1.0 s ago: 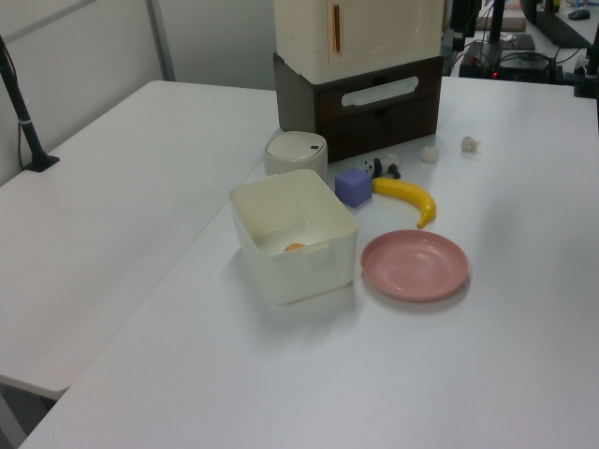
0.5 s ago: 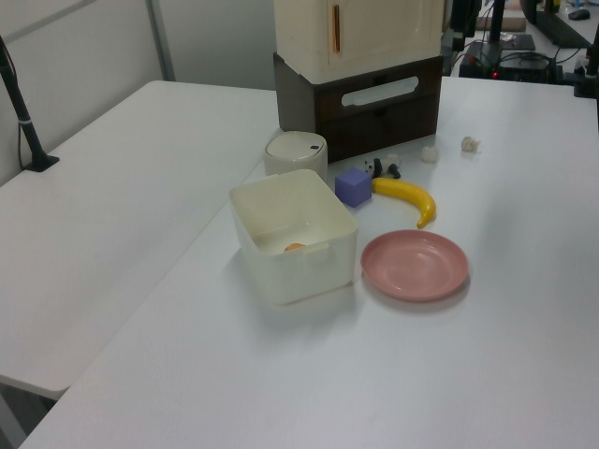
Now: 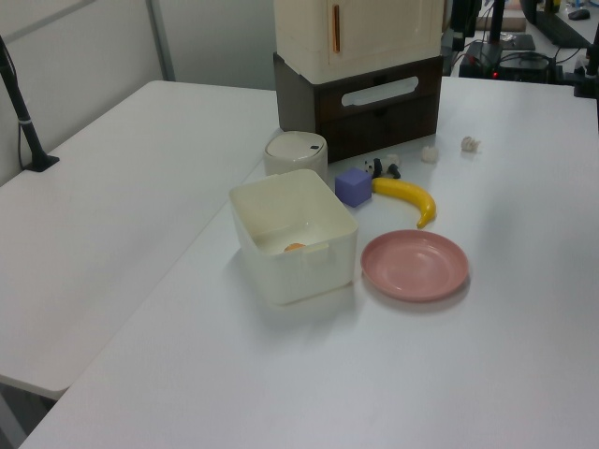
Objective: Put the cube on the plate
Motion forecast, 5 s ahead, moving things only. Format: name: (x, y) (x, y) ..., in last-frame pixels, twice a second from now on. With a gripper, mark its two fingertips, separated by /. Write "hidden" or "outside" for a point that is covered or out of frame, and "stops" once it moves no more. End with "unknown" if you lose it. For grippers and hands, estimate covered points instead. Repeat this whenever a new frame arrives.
gripper: (469, 36)/(459, 50) (468, 36)/(457, 49) (454, 36)/(443, 50) (433, 51)/(422, 65) (412, 83)/(400, 95) (406, 95)/(394, 104) (403, 108)/(393, 118) (387, 119)/(377, 132) (385, 133)/(375, 149) (375, 159)/(360, 174) (372, 160)/(353, 174)

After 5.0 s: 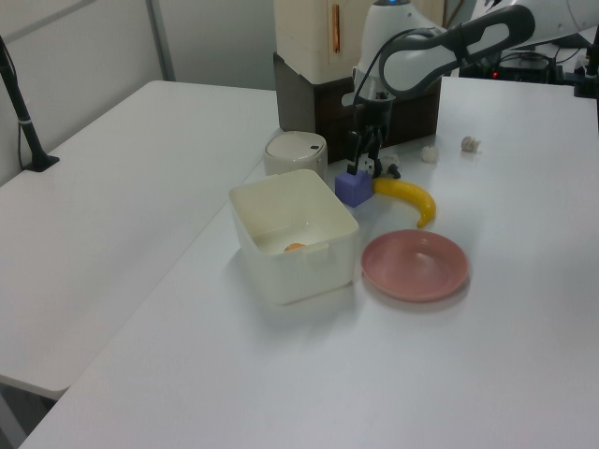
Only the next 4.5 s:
purple cube: (354, 187) (354, 187) (350, 188) (361, 170) (379, 160) (396, 177) (413, 194) (422, 212) (428, 252) (431, 268)
gripper: (373, 159)/(353, 173) (367, 178)/(347, 193) (360, 184)/(346, 194) (369, 166)/(358, 176) (392, 141)/(385, 151) (403, 170)/(398, 180) (418, 186)/(418, 197) (424, 199)/(427, 213) (422, 192)/(425, 212) (423, 141)/(417, 158)

